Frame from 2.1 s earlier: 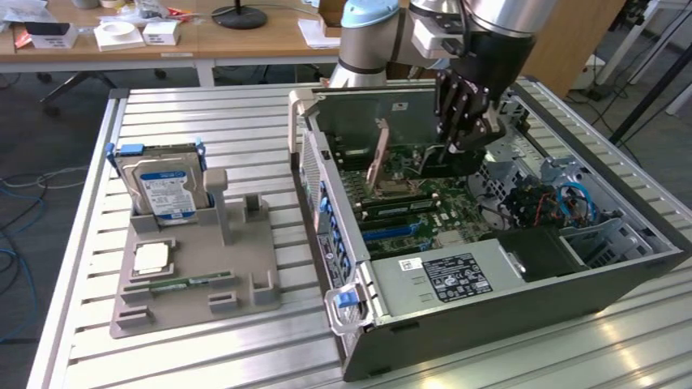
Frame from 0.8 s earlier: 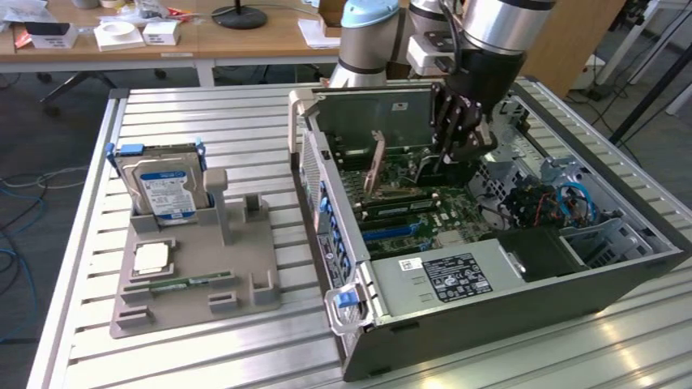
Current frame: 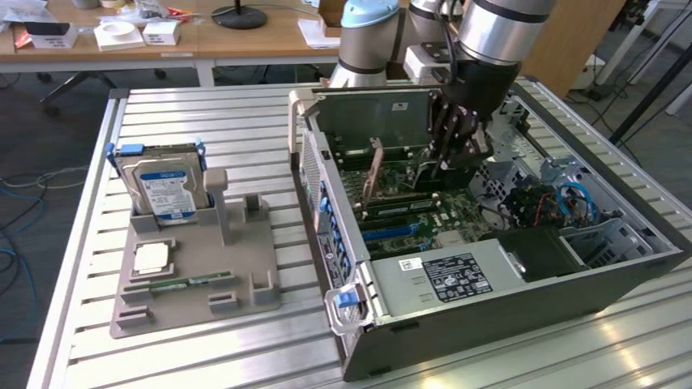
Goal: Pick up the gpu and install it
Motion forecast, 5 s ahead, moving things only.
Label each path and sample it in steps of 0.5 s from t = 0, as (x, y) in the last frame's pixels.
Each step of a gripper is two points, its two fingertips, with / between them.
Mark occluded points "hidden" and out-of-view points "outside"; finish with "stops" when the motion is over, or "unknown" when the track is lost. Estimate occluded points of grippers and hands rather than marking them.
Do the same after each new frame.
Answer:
graphics card with metal bracket: (418, 175) (417, 178) (416, 181) (415, 182) (415, 184) (414, 185) (413, 187) (413, 187) stops
gripper: (432, 168)/(437, 176) (431, 171)/(435, 180) (430, 174)/(434, 182) (429, 175)/(433, 183) (428, 176)/(433, 184) (427, 179)/(432, 187) (426, 180)/(431, 188) (424, 181)/(429, 189) (425, 182)/(429, 190) stops

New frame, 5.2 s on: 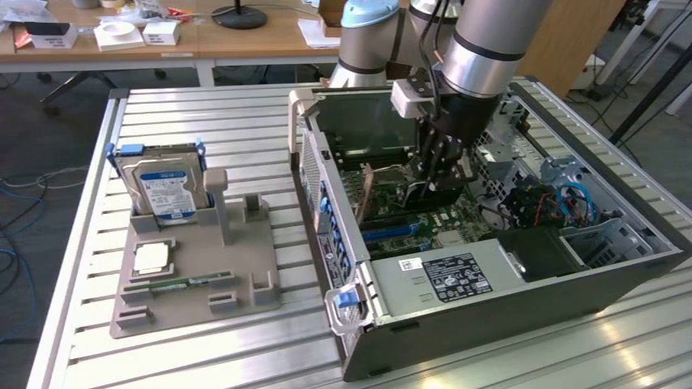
graphics card with metal bracket: (409, 192) (407, 194) (406, 195) (405, 197) (404, 198) (403, 199) (402, 199) stops
gripper: (421, 187)/(426, 195) (420, 188)/(425, 196) (418, 189)/(422, 197) (416, 191)/(421, 199) (416, 192)/(420, 200) (413, 192)/(418, 200) (412, 192)/(417, 201) (411, 194)/(416, 202) stops

